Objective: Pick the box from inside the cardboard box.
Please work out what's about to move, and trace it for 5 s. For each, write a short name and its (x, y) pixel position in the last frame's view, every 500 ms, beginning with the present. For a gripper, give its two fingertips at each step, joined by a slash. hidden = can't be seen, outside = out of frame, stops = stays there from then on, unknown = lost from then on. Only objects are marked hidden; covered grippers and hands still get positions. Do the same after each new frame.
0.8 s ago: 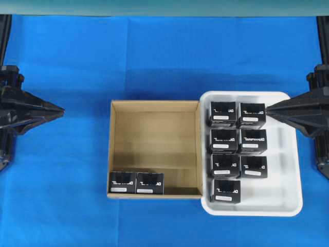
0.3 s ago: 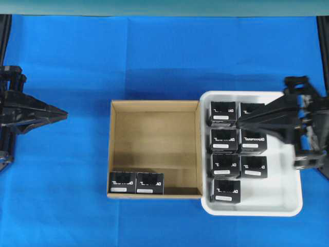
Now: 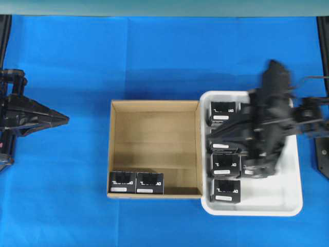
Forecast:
small black box with white label: (150, 183) (150, 183) (150, 183) (150, 183) (150, 183) (150, 183) (150, 180) (149, 168) (148, 163) (148, 164) (150, 166)
robot's left gripper: (55, 112)/(55, 112) (57, 115)/(57, 115) (57, 115)/(57, 115) (57, 115)/(57, 115) (56, 119)/(56, 119) stops
robot's right gripper: (214, 139)/(214, 138) (171, 159)/(172, 158) (158, 174)/(157, 171) (147, 192)/(149, 156) (144, 196)/(147, 162) (147, 199)/(147, 166) (150, 188)/(152, 156) (149, 172)/(151, 141) (146, 175)/(146, 143) (151, 180)/(145, 146) (151, 188)/(142, 156)

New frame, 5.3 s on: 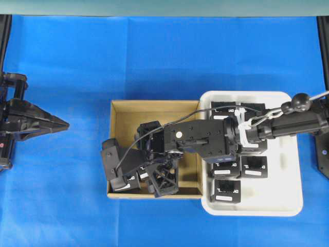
small black box with white label: (152, 168) (154, 169) (181, 171) (223, 174) (255, 185) (255, 190) (254, 191) stops
robot's right gripper: (151, 185)/(142, 154) (152, 184)/(145, 163) (156, 161)/(153, 137) (217, 184)/(216, 157) (253, 206)/(254, 181) (254, 208)/(254, 186) (260, 205)/(260, 182) (252, 204)/(252, 182) (252, 212)/(251, 176) (247, 210)/(248, 172) (232, 195)/(234, 156)

